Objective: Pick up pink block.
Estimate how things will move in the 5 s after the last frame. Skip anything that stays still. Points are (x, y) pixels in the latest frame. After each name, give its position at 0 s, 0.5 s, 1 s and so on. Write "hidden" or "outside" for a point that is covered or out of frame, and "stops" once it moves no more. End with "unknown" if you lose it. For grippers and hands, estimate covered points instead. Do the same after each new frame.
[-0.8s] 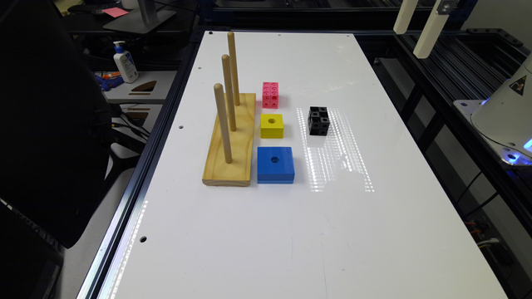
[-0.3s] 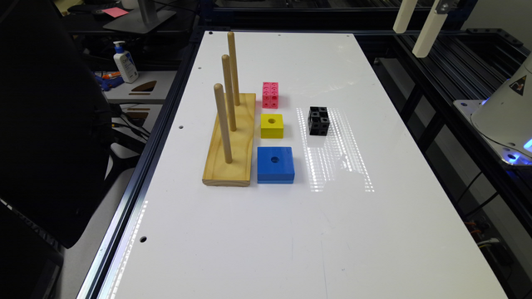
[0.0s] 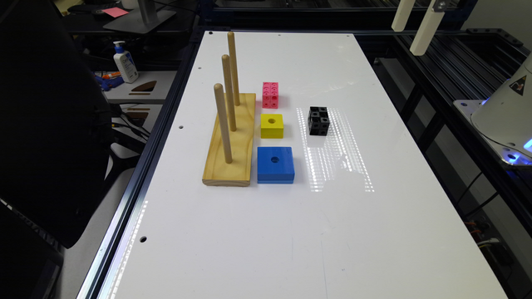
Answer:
gripper: (402, 45) (392, 41) (364, 40) (334, 37) (310, 31) (283, 34) (283, 28) (283, 30) (278, 53) (277, 66) (276, 85)

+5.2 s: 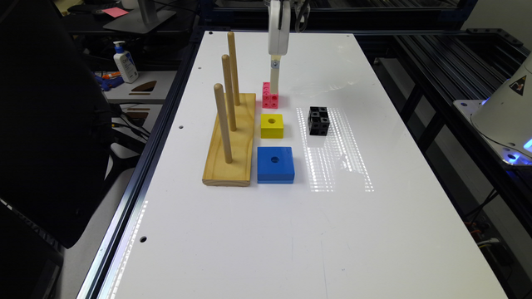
pink block: (270, 96) (270, 96) (270, 96) (270, 96) (270, 96) (270, 95) (270, 90) (270, 85) (271, 74) (272, 59) (273, 47)
gripper: (275, 85) (276, 88) (276, 97) (273, 96) (273, 104) (271, 106) (271, 105) (271, 105) (271, 87) (271, 70) (273, 51)

